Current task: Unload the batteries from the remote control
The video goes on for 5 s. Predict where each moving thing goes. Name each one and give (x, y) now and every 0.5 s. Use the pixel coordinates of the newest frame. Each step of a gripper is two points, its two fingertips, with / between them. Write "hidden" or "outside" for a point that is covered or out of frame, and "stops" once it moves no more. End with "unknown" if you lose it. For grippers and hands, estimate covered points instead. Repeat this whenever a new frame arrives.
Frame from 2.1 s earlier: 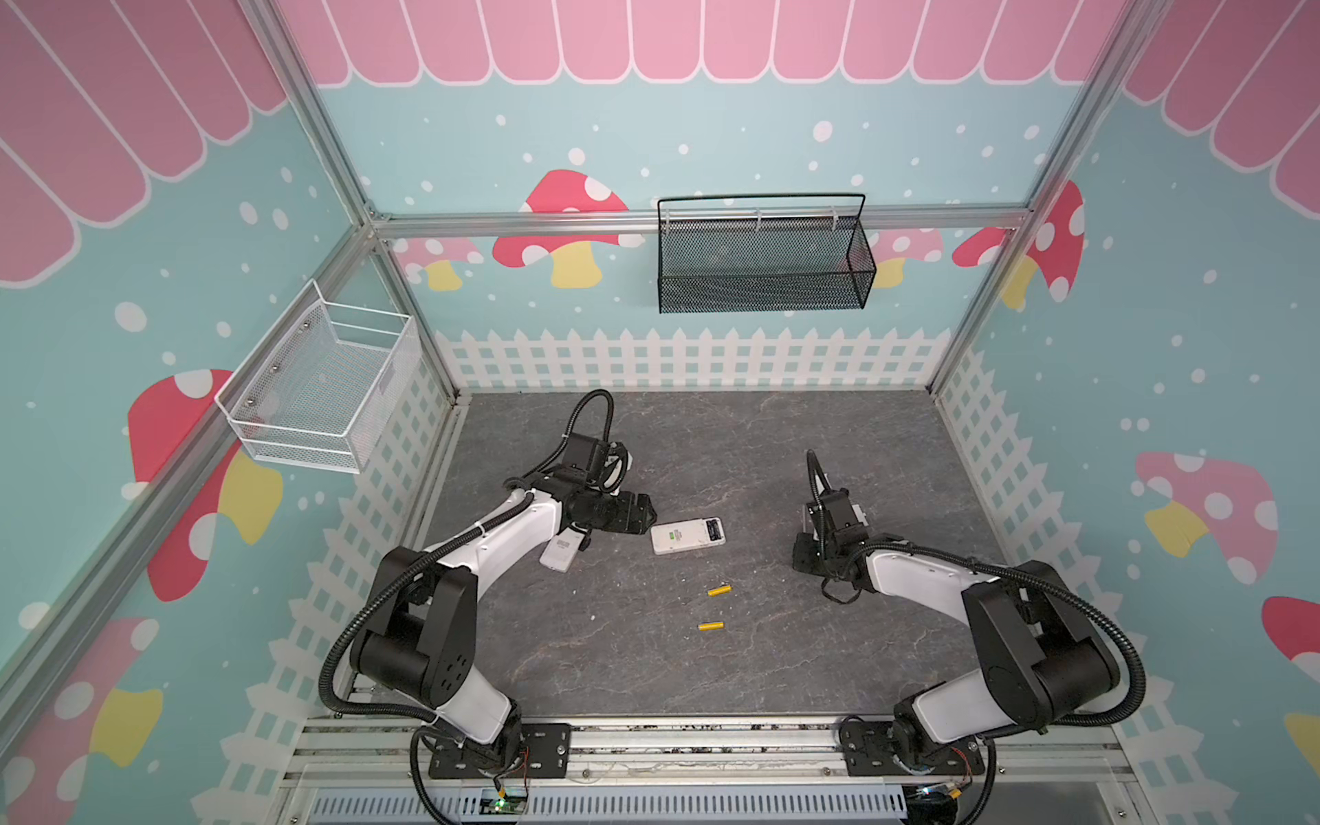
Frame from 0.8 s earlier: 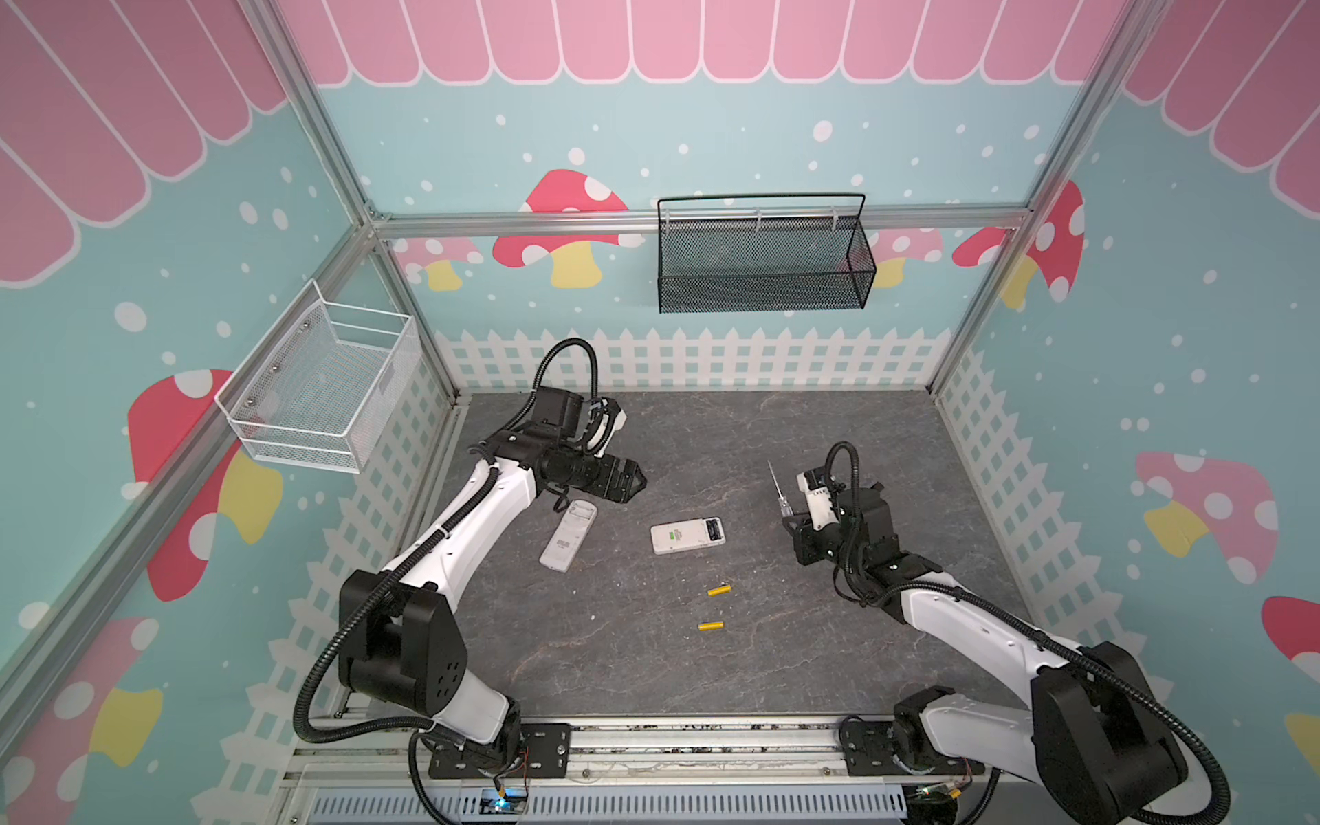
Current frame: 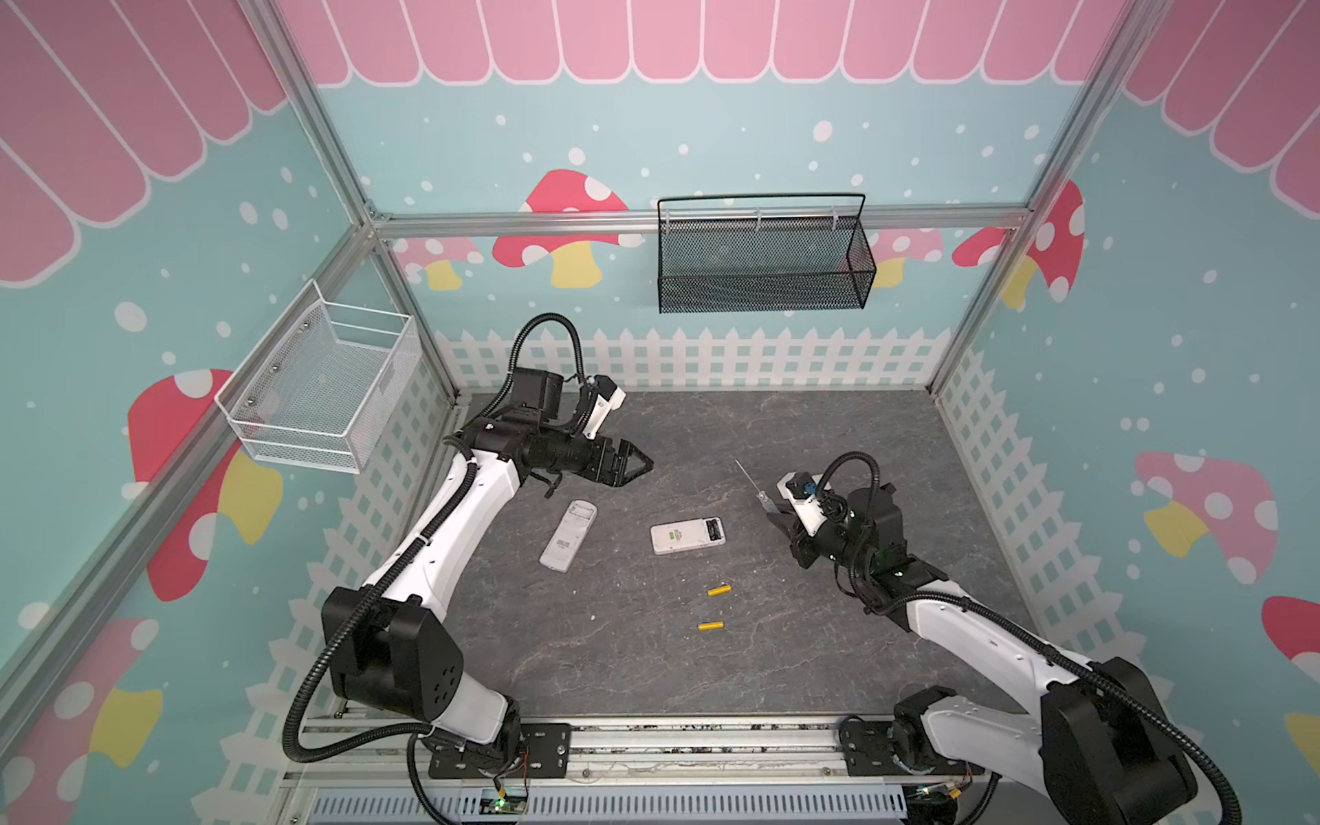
clear-handled screwdriver: (761, 491) (744, 492) (727, 493) (721, 493) (717, 493) (714, 493) (696, 483) (662, 462) (649, 448) (658, 442) (670, 450)
robot's left gripper: (614, 453)/(650, 465) (645, 463)/(673, 467) (662, 481)/(685, 475) (674, 489)/(693, 480) (686, 490)/(694, 485) (690, 489)/(691, 489) (667, 477)/(667, 477) (637, 460)/(638, 460) (615, 454)/(616, 454) (627, 435)/(628, 435) (634, 445)/(635, 445)
robot's right gripper: (770, 514)/(775, 509) (754, 515)/(759, 509) (750, 505)/(754, 498) (747, 499)/(750, 493) (738, 501)/(741, 496) (735, 499)/(738, 493) (744, 511)/(774, 479) (756, 489)/(808, 461) (751, 463)/(799, 445) (729, 448)/(753, 439) (709, 436)/(714, 432)

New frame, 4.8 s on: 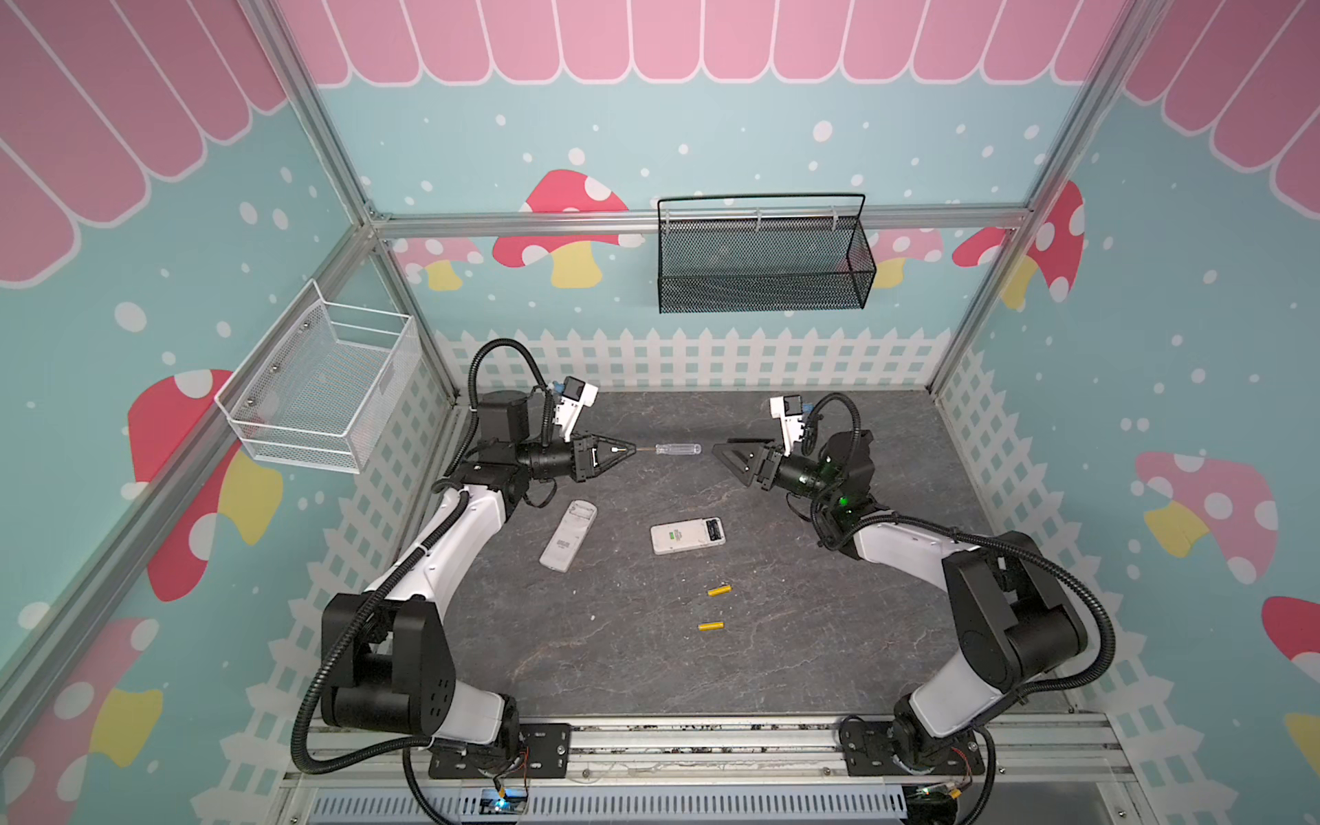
clear-handled screwdriver: (668, 450) (673, 451) (676, 453) (674, 459) (683, 467) (710, 484) (746, 514) (771, 528) (775, 531) (772, 533) (759, 545)
robot's left gripper: (633, 448)/(634, 449) (638, 443)/(639, 443) (647, 454)/(647, 455) (646, 456)/(646, 456) (630, 444)/(642, 454) (616, 456)/(638, 480) (658, 491)/(674, 531) (671, 512)/(683, 553) (671, 518)/(683, 558) (684, 515)/(695, 552) (674, 547)/(677, 571)
robot's right gripper: (716, 446)/(727, 442) (699, 440)/(698, 439) (681, 447)/(678, 446) (671, 458)/(670, 458) (688, 472)/(687, 472) (719, 489)/(720, 484) (755, 517)/(758, 510) (774, 524)/(779, 517) (775, 524)/(780, 518) (771, 532)/(775, 526) (767, 544)/(770, 536)

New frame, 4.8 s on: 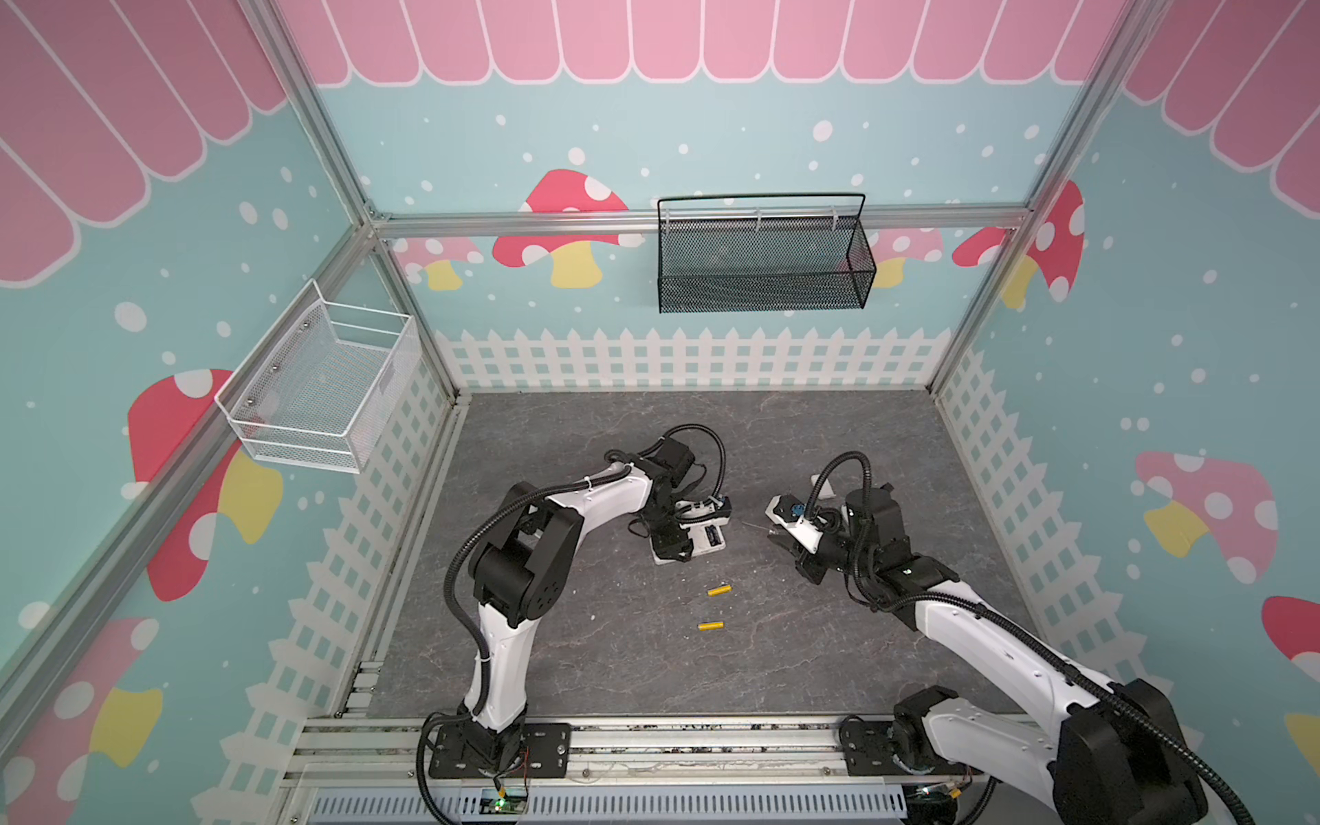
clear-handled screwdriver: (769, 534) (744, 562) (727, 566) stops
white remote control: (689, 542) (673, 563) stops
black battery: (716, 536) (702, 557) stops
black battery: (709, 536) (696, 557) stops
robot's left gripper: (682, 533)/(687, 559) (666, 556)/(668, 581) stops
robot's right gripper: (770, 536)/(774, 529) (753, 565)/(755, 557) (733, 572)/(733, 565) stops

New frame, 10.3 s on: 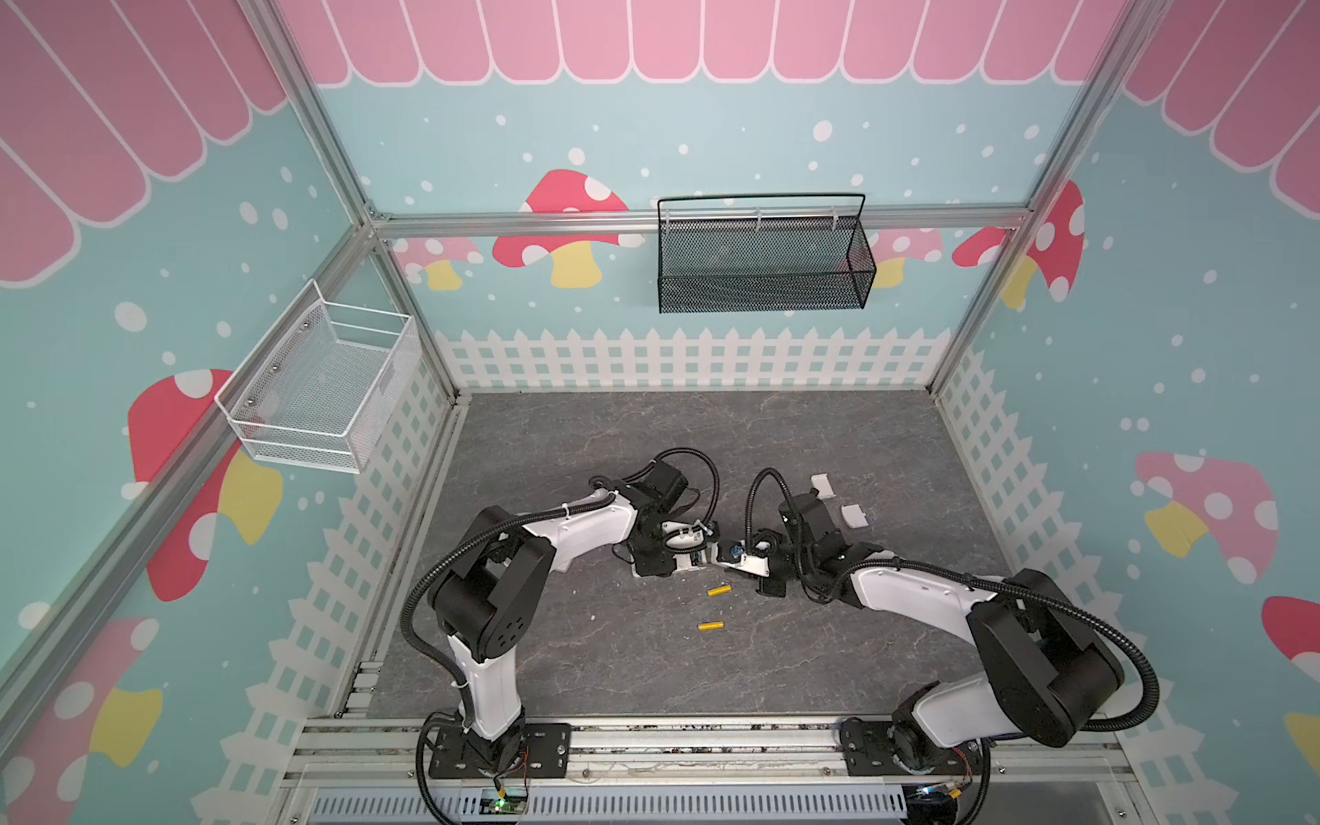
clear-handled screwdriver: (722, 565) (722, 565) (722, 565) (723, 559) (728, 557) (737, 543) (744, 506) (728, 506) (716, 514) stops
white remote control: (668, 561) (668, 561) (668, 561) (668, 561) (666, 547) (664, 539) stops
black battery: (691, 557) (691, 557) (691, 557) (691, 557) hidden hidden hidden (683, 524) (684, 527) (693, 543) (710, 577)
robot's left gripper: (663, 547)/(666, 572) (663, 547)/(666, 572) (663, 547)/(666, 572) (663, 547)/(667, 571) (659, 533)/(663, 558) (651, 511)/(654, 535) (663, 514)/(669, 538) (657, 521)/(664, 544) stops
robot's right gripper: (727, 569)/(727, 561) (727, 567)/(728, 559) (728, 566)/(729, 558) (729, 552)/(730, 544) (732, 553)/(733, 545) (736, 541)/(739, 533) (753, 511)/(758, 508) (732, 506)/(737, 506) (721, 512)/(726, 513) (715, 520)/(720, 521) (713, 518)/(717, 520)

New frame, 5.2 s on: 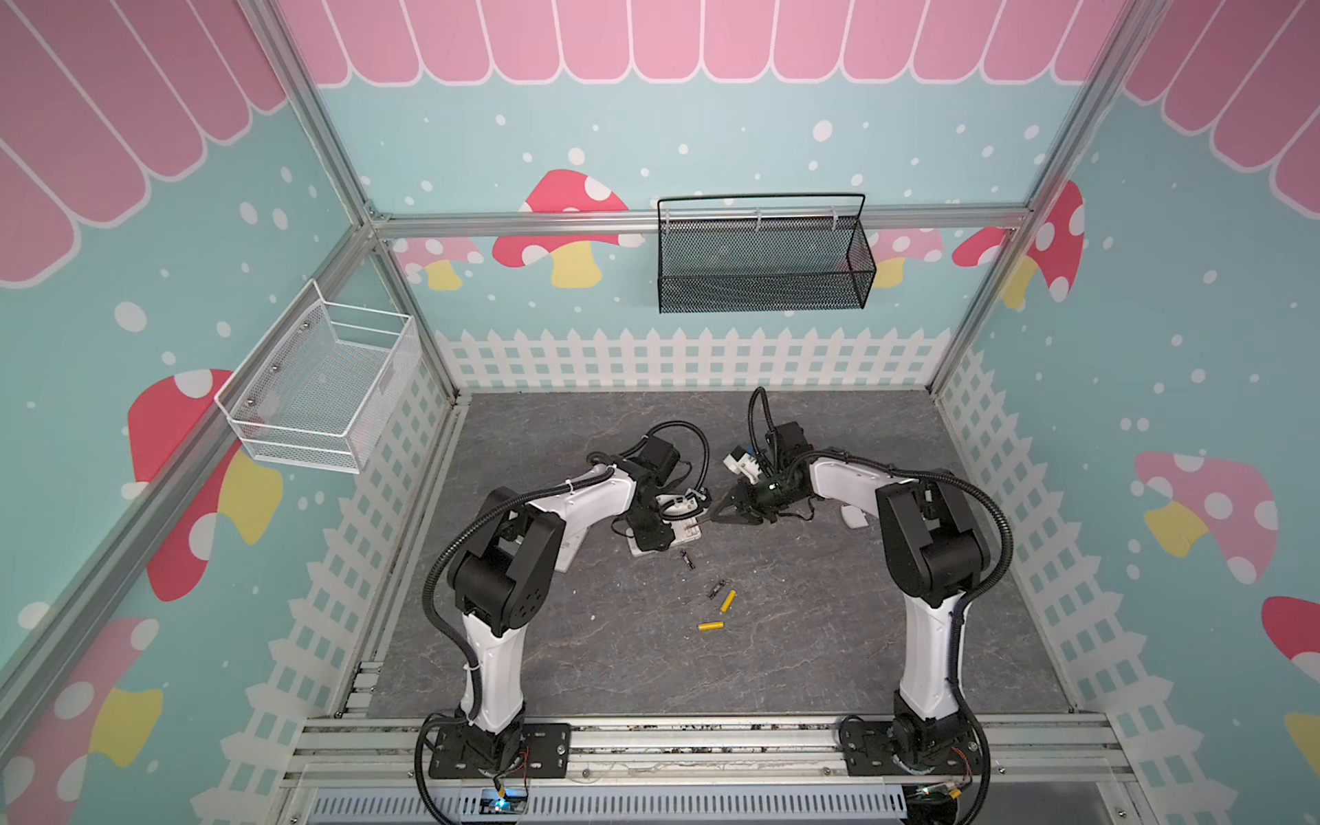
clear-handled screwdriver: (709, 520) (734, 510) (793, 525) (841, 511) (864, 508) (857, 510) (835, 523) (816, 521) (784, 557) (758, 555) (749, 555)
black battery: (716, 588) (741, 613) (761, 631) (771, 639) hidden hidden (786, 652) stops
yellow battery: (728, 600) (754, 615) (775, 628) (784, 635) hidden hidden (798, 643) stops
robot's left gripper: (657, 524)/(664, 546) (655, 523)/(664, 544) (650, 483)/(676, 523) (790, 576)/(797, 636) (813, 606)/(817, 666) (808, 594)/(813, 653) (761, 470)/(783, 526) (597, 445)/(632, 480) (539, 473)/(585, 485) (535, 513)/(582, 520) (523, 488)/(573, 493)
robot's right gripper: (713, 518)/(717, 520) (740, 502)/(744, 503) (797, 529)/(802, 530) (841, 515)/(848, 517) (867, 510)/(874, 513) (855, 506)/(861, 508) (831, 518)/(836, 519) (819, 511)/(828, 514) (829, 495)/(850, 499) (869, 470)/(919, 473) (868, 484)/(919, 483)

